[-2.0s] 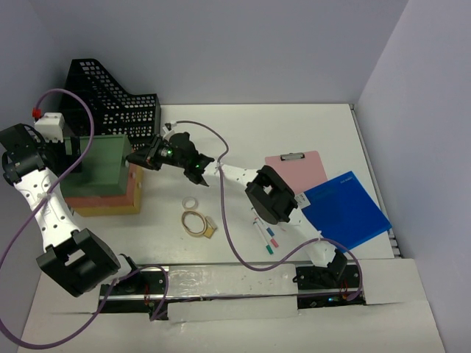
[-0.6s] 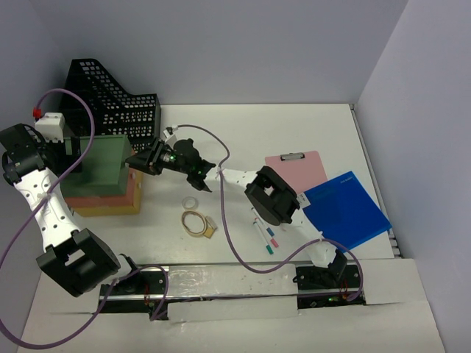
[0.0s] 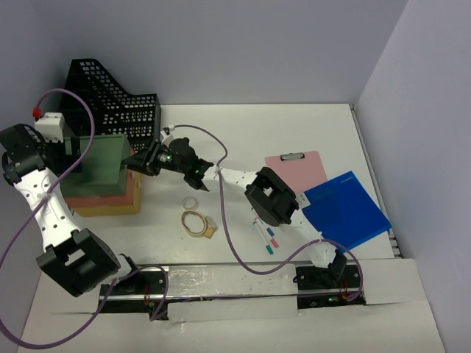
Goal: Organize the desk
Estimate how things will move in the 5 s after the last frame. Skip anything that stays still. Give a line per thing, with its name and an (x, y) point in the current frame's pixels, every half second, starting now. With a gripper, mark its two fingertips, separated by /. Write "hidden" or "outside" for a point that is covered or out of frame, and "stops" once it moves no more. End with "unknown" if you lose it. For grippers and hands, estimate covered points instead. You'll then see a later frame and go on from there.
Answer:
green drawer: (93, 165) (93, 165) (93, 165) (93, 165) (93, 165) (93, 165) (93, 165) (93, 165) (95, 165) (98, 165) (112, 164)
robot's left gripper: (50, 161)/(80, 161) (50, 161)/(80, 161) (50, 161)/(80, 161) (50, 161)/(80, 162) (51, 160)/(81, 161) (61, 156)/(87, 157) stops
robot's right gripper: (123, 163)/(127, 167) (125, 164)/(126, 165) (130, 165)/(130, 165) (140, 164)/(140, 164) (131, 146)/(136, 152) (126, 154)/(132, 161) (123, 156)/(127, 162) (123, 159)/(126, 163) (124, 160)/(126, 163) (130, 160)/(132, 162) (147, 158)/(149, 160)

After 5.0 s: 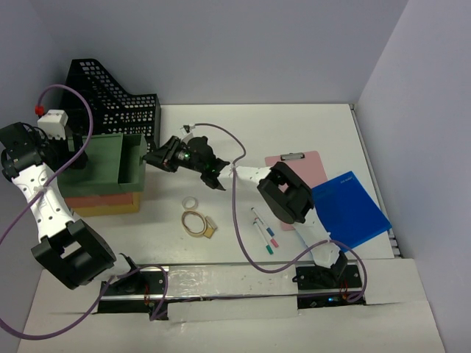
green-capped marker: (263, 238) (263, 238) (263, 238) (263, 238) (263, 238) (263, 238) (263, 238) (255, 238) (165, 126) (134, 133) (129, 156)
robot's left gripper: (62, 156)/(88, 157) (62, 156)/(88, 157) (60, 156)/(88, 157) (61, 160)/(89, 159) (93, 146)/(122, 154) (93, 154)/(123, 161) (94, 156)/(124, 163) (95, 157)/(125, 164) (97, 159)/(128, 166) (70, 159)/(105, 160) (66, 161)/(101, 160)
robot's right gripper: (144, 158)/(146, 160) (152, 157)/(155, 160) (165, 146)/(172, 152) (235, 169)/(244, 168) (263, 226)/(272, 223) (260, 238)/(268, 235) (262, 244)/(268, 241) (258, 242)/(259, 241) (167, 139)/(169, 139) (130, 136)/(132, 136) (124, 156)/(130, 157)

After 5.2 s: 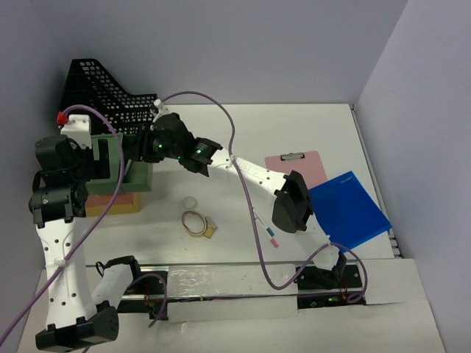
blue-capped marker: (263, 222) (263, 222) (263, 222) (261, 222) (260, 222) (259, 223) (259, 223) (248, 207) (213, 152) (159, 139) (139, 158)
robot's left gripper: (66, 161)/(101, 160) (77, 162)/(110, 164) (107, 171)/(136, 181) (106, 177)/(135, 185) (104, 178)/(134, 185) (104, 177)/(134, 185) (104, 177)/(134, 184) (103, 177)/(134, 184) (96, 177)/(127, 181) (66, 181)/(100, 178) (65, 181)/(99, 178)
robot's right gripper: (124, 155)/(132, 155) (221, 150)/(233, 147) (268, 220)/(275, 217) (259, 224)/(265, 222) (259, 228)/(264, 226) (258, 227)/(262, 225) (260, 223)/(264, 222) (260, 224)/(261, 223) (230, 167)/(231, 167) (142, 143)/(143, 144) (134, 155)/(136, 156)

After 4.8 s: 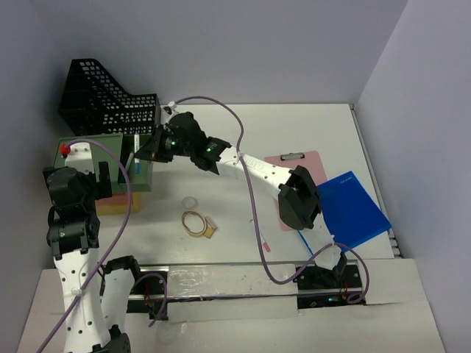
blue-capped marker: (137, 152) (141, 165) hidden hidden hidden hidden hidden hidden hidden hidden hidden
pink-capped marker: (260, 235) (260, 235) (260, 235) (260, 235) (258, 234) (232, 217) (140, 156) (130, 162) (137, 165) (144, 169) (145, 169)
robot's left gripper: (65, 182)/(99, 178) (67, 181)/(101, 177) (69, 180)/(103, 177) (70, 180)/(104, 177) (71, 180)/(104, 177) (72, 180)/(105, 177) (71, 180)/(104, 177) (71, 180)/(104, 177) (71, 180)/(104, 177) (68, 161)/(101, 161) (31, 172)/(65, 167)
robot's right gripper: (136, 156)/(137, 156) (131, 155)/(140, 157) (197, 168)/(213, 162) (255, 230)/(271, 223) (252, 234)/(255, 233) (220, 198)/(220, 198) (126, 140)/(127, 141) (125, 157)/(132, 159) (124, 151)/(135, 152) (152, 150)/(157, 152) (154, 154)/(158, 156)

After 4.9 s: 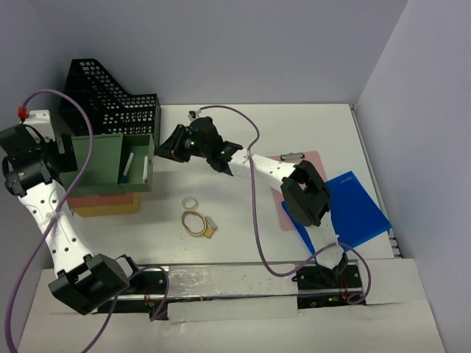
green drawer: (120, 164) (111, 165) (101, 165) (93, 165) stops
robot's left gripper: (34, 164)/(68, 159) (40, 171)/(71, 167) (56, 163)/(84, 162) stops
robot's right gripper: (155, 152)/(159, 154) (146, 155)/(149, 157) (126, 158)/(128, 160) (127, 160)/(130, 163) (138, 176)/(144, 181) (130, 171)/(135, 177) (130, 170)/(133, 175) (129, 170)/(133, 175) (129, 169)/(132, 175) (128, 172)/(132, 176) (129, 173)/(131, 175)

